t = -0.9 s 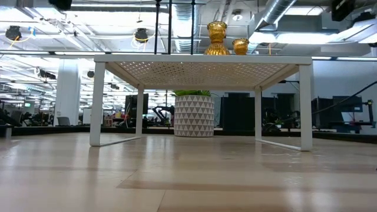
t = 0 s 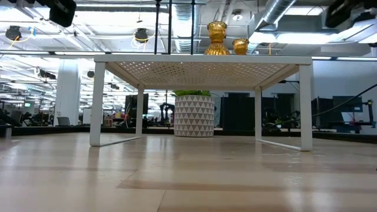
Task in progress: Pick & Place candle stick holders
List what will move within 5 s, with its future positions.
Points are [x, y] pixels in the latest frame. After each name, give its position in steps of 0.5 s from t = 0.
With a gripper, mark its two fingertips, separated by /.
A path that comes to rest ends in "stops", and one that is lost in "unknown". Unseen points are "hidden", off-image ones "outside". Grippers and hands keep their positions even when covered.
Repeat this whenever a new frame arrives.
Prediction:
right gripper: outside outside [305, 8]/[306, 5] [303, 19]/[305, 16] [305, 29]/[306, 26] [304, 34]/[305, 31] [303, 39]/[305, 36] stops

